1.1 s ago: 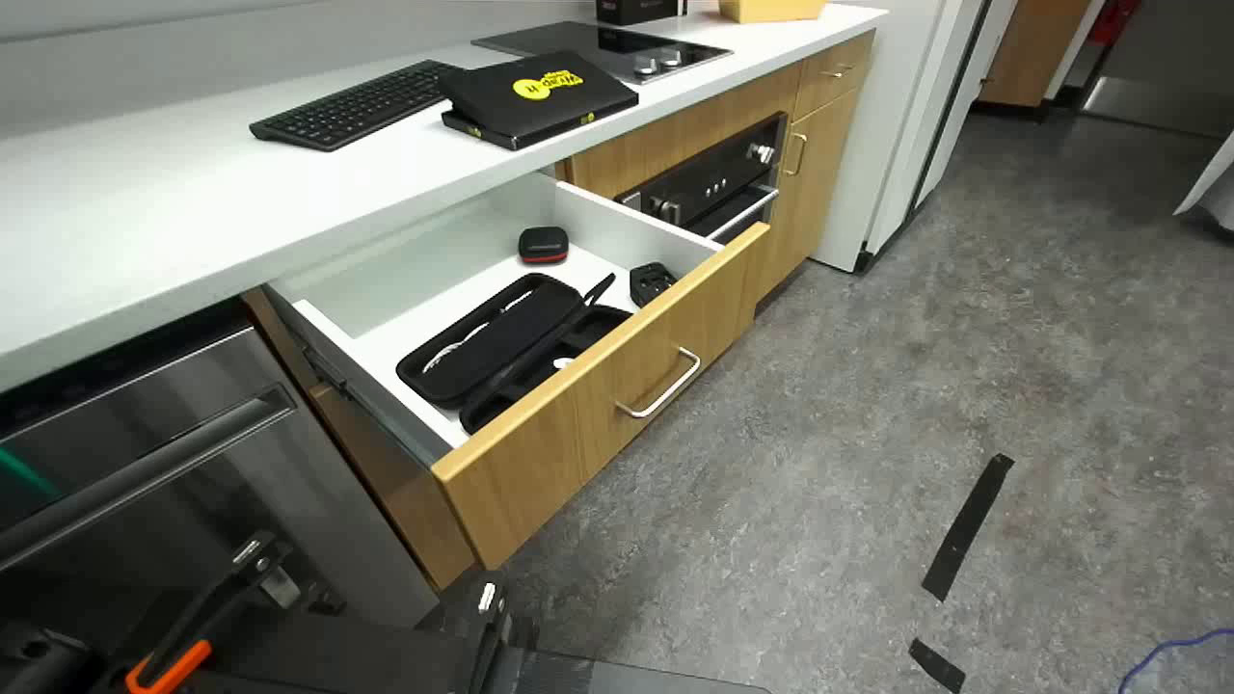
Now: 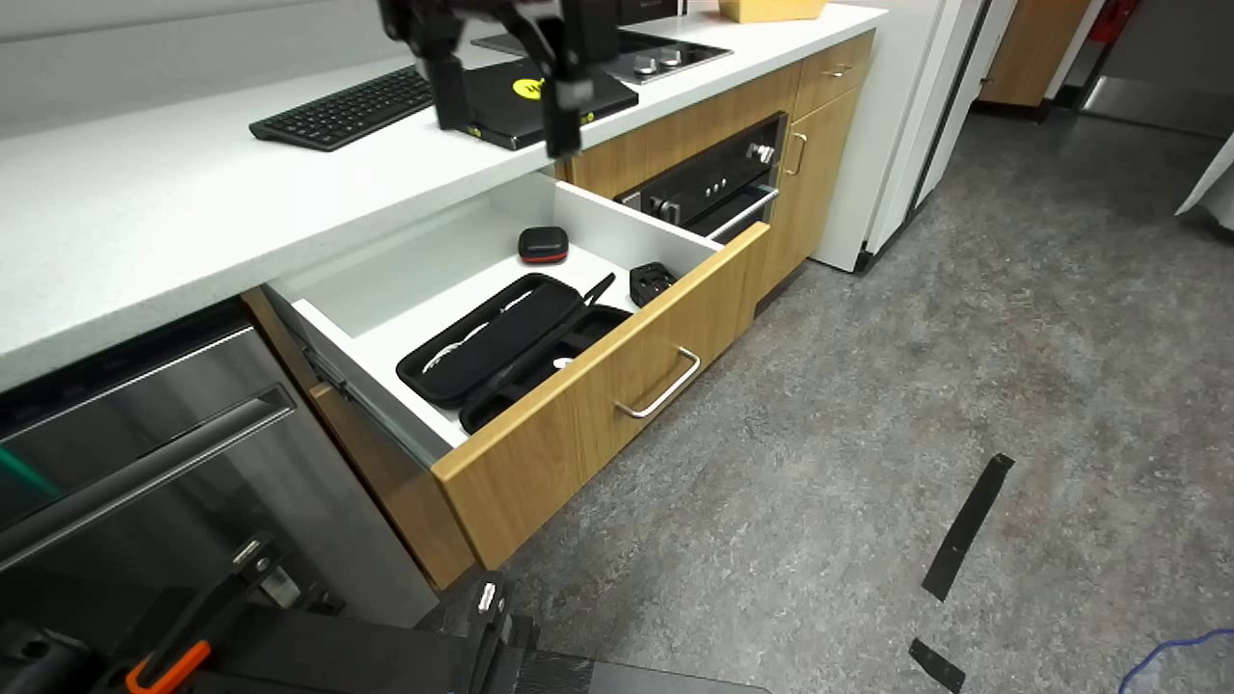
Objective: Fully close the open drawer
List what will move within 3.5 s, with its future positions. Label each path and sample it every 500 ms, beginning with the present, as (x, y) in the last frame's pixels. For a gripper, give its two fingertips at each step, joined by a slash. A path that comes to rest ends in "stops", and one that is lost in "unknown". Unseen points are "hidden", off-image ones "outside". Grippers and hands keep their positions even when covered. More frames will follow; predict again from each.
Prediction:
wooden drawer with metal handle: (538, 347) (538, 347) (538, 347) (538, 347) (519, 335) (469, 307) (435, 289) (424, 283)
black robot gripper: (453, 127)/(563, 154) (573, 230)/(668, 276) (622, 244)/(706, 292) (727, 297)/(787, 350) (719, 333)/(759, 383) (639, 313)/(676, 355) (592, 293)/(630, 332) (575, 289)/(612, 331)

